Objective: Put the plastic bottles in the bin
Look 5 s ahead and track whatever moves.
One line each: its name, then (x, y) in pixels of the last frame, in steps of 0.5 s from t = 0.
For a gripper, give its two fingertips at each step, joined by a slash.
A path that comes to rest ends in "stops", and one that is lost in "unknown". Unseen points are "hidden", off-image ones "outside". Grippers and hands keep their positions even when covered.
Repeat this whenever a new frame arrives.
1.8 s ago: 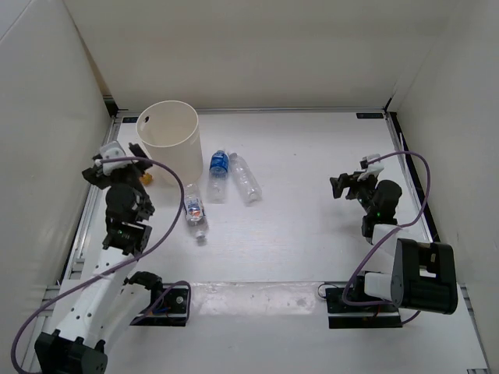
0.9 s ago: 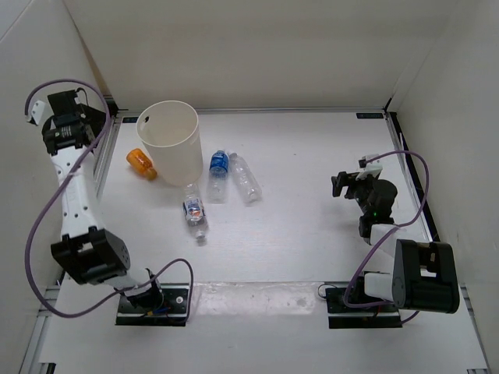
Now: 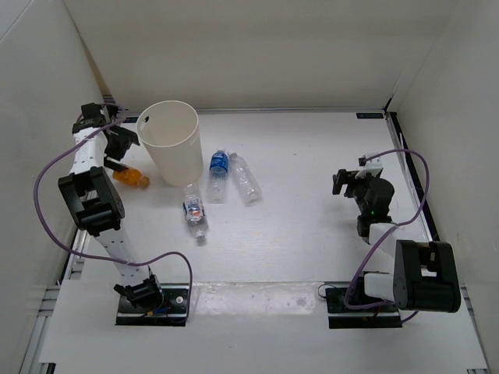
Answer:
small orange bottle: (130, 177) (128, 183) (128, 185) (131, 188) (123, 149) (126, 116) (146, 102) (165, 120) (176, 142) hidden hidden
robot's left gripper: (127, 168)/(138, 146) (128, 190)/(140, 169) (119, 193)/(129, 173) (128, 199)/(135, 183) (119, 165)/(125, 146) (118, 119)/(126, 100) (134, 96)/(146, 79) (137, 112)/(155, 98) (137, 108)/(159, 93) (120, 134)/(141, 115) (109, 117)/(139, 104)
robot's right gripper: (335, 175)/(359, 173) (337, 174)/(361, 174) (336, 174)/(360, 174) (333, 176)/(357, 174) (333, 176)/(357, 174) (334, 176)/(358, 174) (334, 176)/(358, 174) (334, 176)/(358, 174) (331, 175)/(355, 172) (298, 130)/(322, 115) (306, 156)/(331, 148)

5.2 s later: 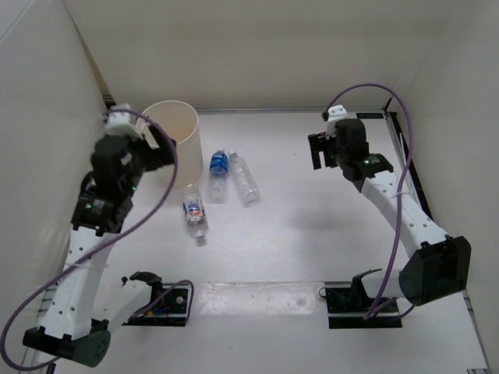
bottle with white, blue and orange label: (195, 212) (195, 212) (196, 212) (200, 208) (220, 189) hidden (152, 100) (162, 124) (167, 143) hidden hidden
robot's left gripper: (145, 146)/(174, 141) (181, 208)/(207, 204) (185, 217)/(209, 211) (191, 211)/(208, 208) (210, 180)/(229, 187) (151, 102)/(173, 100) (136, 94)/(157, 88) (141, 105)/(168, 97) (127, 116)/(156, 108) (130, 183)/(159, 175) (141, 192)/(171, 195)
robot's right gripper: (315, 157)/(340, 149) (327, 165)/(354, 160) (325, 175)/(352, 170) (327, 177)/(353, 173) (328, 180)/(354, 179) (327, 186)/(352, 184) (328, 198)/(352, 192) (322, 188)/(343, 180) (313, 153)/(333, 144) (263, 168)/(275, 153) (238, 173)/(250, 160)

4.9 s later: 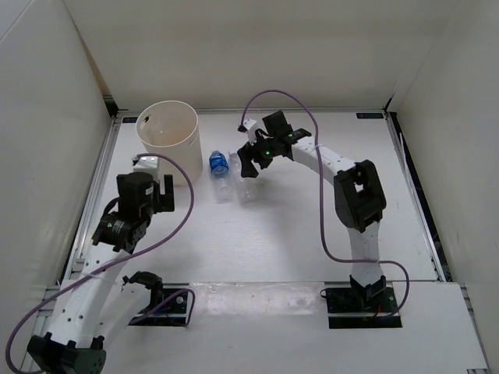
clear unlabelled bottle: (243, 179) (244, 179) (246, 179) (258, 133) (250, 90) (199, 78) (171, 92) (168, 92) (159, 118) (155, 129) (155, 131)
bottle with blue label: (221, 176) (217, 177) (208, 180) stops
robot's left gripper: (137, 194)/(167, 194) (134, 195)/(164, 198) (128, 198)/(158, 199) (127, 200)/(157, 199) (128, 200)/(158, 199) (136, 200)/(165, 202) (142, 201)/(171, 207) (143, 201)/(172, 208) (144, 201)/(173, 208) (152, 198)/(179, 207) (178, 184)/(203, 193)
robot's right gripper: (241, 176)/(253, 162) (238, 181)/(250, 173) (241, 185)/(251, 179) (260, 158)/(273, 155) (247, 86)/(263, 85) (191, 92)/(201, 80) (168, 115)/(176, 102) (168, 108)/(176, 95) (165, 106)/(178, 87) (180, 87)/(197, 72) (243, 81)/(264, 70)

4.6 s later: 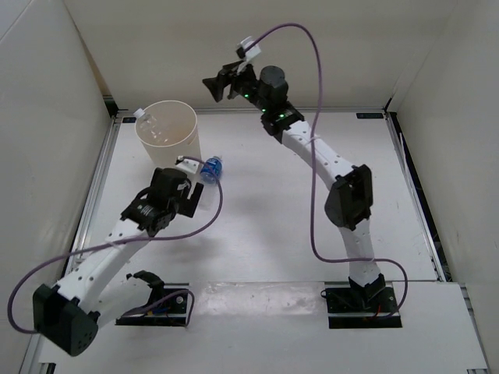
bottle with blue label: (209, 181) (209, 181) (209, 181) (215, 177) (235, 178) (235, 139) (189, 88) (176, 96) (170, 113) (168, 117) (168, 117)
robot's left gripper: (163, 191)/(189, 201) (184, 180)/(208, 189) (196, 183)/(219, 189) (203, 178)/(223, 181) (225, 182)/(241, 188) (233, 126)/(250, 136) (173, 77)/(194, 80) (161, 108)/(189, 108) (144, 102)/(174, 99) (124, 130)/(156, 127) (133, 190)/(162, 183)
robot's right gripper: (203, 80)/(222, 67) (247, 86)/(268, 74) (267, 84)/(288, 75) (300, 83)/(320, 76) (298, 89)/(316, 83) (313, 85)/(333, 81) (314, 84)/(334, 81) (316, 87)/(336, 85) (312, 93)/(334, 90) (322, 113)/(348, 110) (304, 165)/(329, 153)

